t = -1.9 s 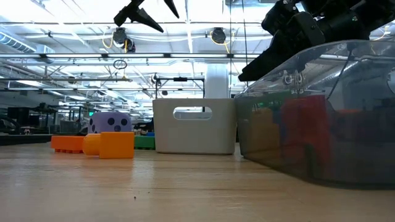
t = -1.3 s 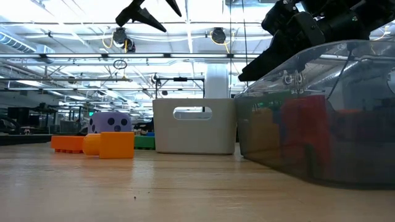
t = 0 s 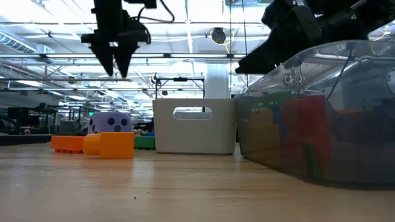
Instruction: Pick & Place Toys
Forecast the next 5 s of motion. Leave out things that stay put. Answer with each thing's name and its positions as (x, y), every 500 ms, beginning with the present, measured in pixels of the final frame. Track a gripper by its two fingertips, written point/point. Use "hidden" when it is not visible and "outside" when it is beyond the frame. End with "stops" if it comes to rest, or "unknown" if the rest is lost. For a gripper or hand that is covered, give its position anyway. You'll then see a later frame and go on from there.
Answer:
purple plush die: (110, 129) (112, 129) (114, 129) (117, 129) (120, 129) (123, 129) (126, 129) (128, 129) (128, 129) (129, 128) (138, 104)
robot's left gripper: (109, 76)/(121, 78) (106, 93)/(115, 93) (98, 117)/(108, 114) (109, 118)/(119, 111) (108, 121)/(119, 114) (112, 123)/(125, 113) (114, 127)/(127, 115) (117, 132)/(128, 121) (123, 128)/(126, 123) (128, 116)/(130, 113) (137, 89)/(138, 86)
robot's right gripper: (240, 62)/(237, 69) (231, 33)/(229, 43) (231, 32)/(229, 44) (232, 39)/(230, 50) (232, 39)/(230, 50) (233, 39)/(230, 50) (233, 43)/(231, 53) stops

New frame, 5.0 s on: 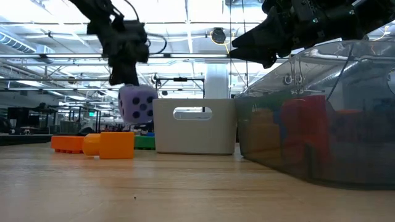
purple plush die: (138, 104) (170, 62) (204, 116) (192, 126) stops
robot's left gripper: (137, 89)/(138, 86) (167, 48)/(167, 45) (183, 70)/(183, 70) (180, 35)/(179, 30) outside (211, 23)/(205, 7) (220, 34)/(215, 26) (215, 37)/(208, 51) (220, 29)/(209, 49) (226, 19)/(212, 42) (209, 43)/(213, 43)
robot's right gripper: (233, 43)/(231, 53) (231, 38)/(229, 48) (230, 34)/(228, 44) (230, 35)/(228, 45) (230, 36)/(228, 46) (230, 38)/(228, 43) (229, 33)/(226, 35) (225, 37)/(225, 39) (225, 41)/(225, 42) (227, 51)/(227, 53) (230, 53)/(228, 61)

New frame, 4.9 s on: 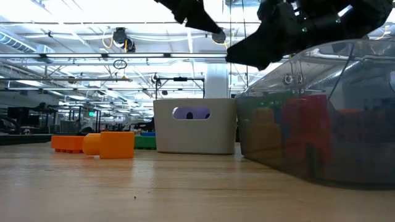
purple plush die: (192, 126) (192, 126) (199, 126) (201, 126) (202, 126) (205, 126) (207, 126) (209, 126) (210, 126) (210, 126) (216, 127)
white plastic bin: (195, 126) (195, 126) (202, 126) (204, 126) (204, 126) (205, 126) (208, 126) (208, 126) (208, 126) (208, 126) (213, 127)
robot's left gripper: (216, 29)/(220, 33) (195, 74)/(195, 63) (199, 104)/(198, 98) (208, 84)/(206, 76) (208, 104)/(206, 98) (201, 117)/(201, 113) (202, 119)/(203, 115) (204, 117)/(209, 112) (208, 115)/(211, 108) (213, 114)/(216, 109) (212, 125)/(217, 123)
robot's right gripper: (229, 51)/(227, 58) (225, 58)/(222, 66) (224, 64)/(223, 68) (225, 70)/(225, 72) (225, 70)/(225, 72) (225, 70)/(225, 72) (226, 71)/(225, 73) (226, 71)/(225, 73) (226, 71)/(225, 73) (226, 71)/(225, 73) (227, 75)/(226, 77)

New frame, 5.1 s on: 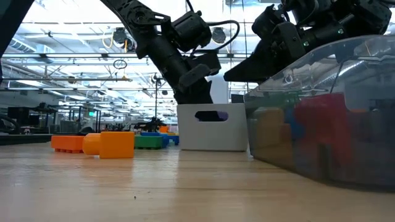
robot's left gripper: (212, 126)/(217, 124) (212, 125)/(218, 123) (212, 101)/(217, 94) (187, 27)/(187, 15) (182, 51)/(178, 37) (185, 36)/(178, 20) (179, 56)/(173, 46) (149, 101)/(154, 101) (129, 121)/(140, 120) (133, 134)/(143, 134) (129, 141)/(139, 143)
robot's right gripper: (227, 74)/(226, 76) (227, 74)/(226, 76) (227, 74)/(226, 76) (222, 61)/(222, 63) (217, 29)/(217, 32) outside/(221, 2) outside/(221, 2) (202, 30)/(202, 33) (202, 31)/(202, 35) stops

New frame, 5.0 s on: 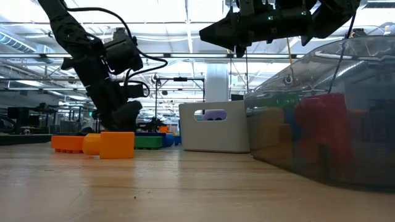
small green block: hidden hidden (148, 124) (149, 126) (149, 126) (149, 126) (149, 126) (149, 126) (150, 126) (151, 126) (158, 117)
robot's left gripper: (129, 141)/(139, 143) (131, 142)/(135, 143) (154, 109)/(157, 107) (167, 91)/(167, 90) (158, 104)/(155, 100) (156, 118)/(155, 117) (153, 126)/(153, 128) (151, 128)/(152, 129) (153, 127)/(153, 128) (156, 125)/(155, 126) (160, 120)/(159, 120)
robot's right gripper: (202, 34)/(203, 37) (202, 34)/(203, 37) (201, 19)/(201, 23) (181, 34)/(181, 43) (176, 38)/(176, 49) stops

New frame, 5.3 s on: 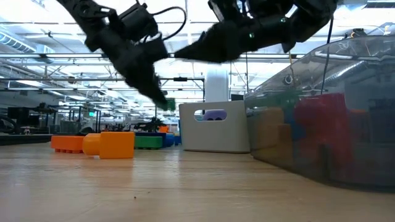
small green block: (165, 104) (173, 60) (173, 55) (175, 57) (177, 59) (174, 57) (172, 55) (177, 53) (201, 53) (255, 63) (309, 72)
robot's left gripper: (169, 105)/(167, 102) (179, 66)/(174, 57) (180, 63)/(174, 53) (182, 62)/(177, 52) (181, 63)/(176, 53) (179, 61)/(174, 51) (179, 62)/(173, 51) (184, 65)/(173, 48) (157, 40)/(150, 29) (134, 37)/(124, 23) (133, 56)/(122, 40)
robot's right gripper: (178, 53)/(179, 53) (185, 67)/(186, 50) (185, 58)/(184, 45) (182, 48)/(181, 41) (183, 54)/(182, 47) (182, 58)/(182, 46) (182, 56)/(181, 50) (181, 53)/(181, 48) (202, 42)/(203, 38) (254, 40)/(252, 41) (318, 23)/(310, 34)

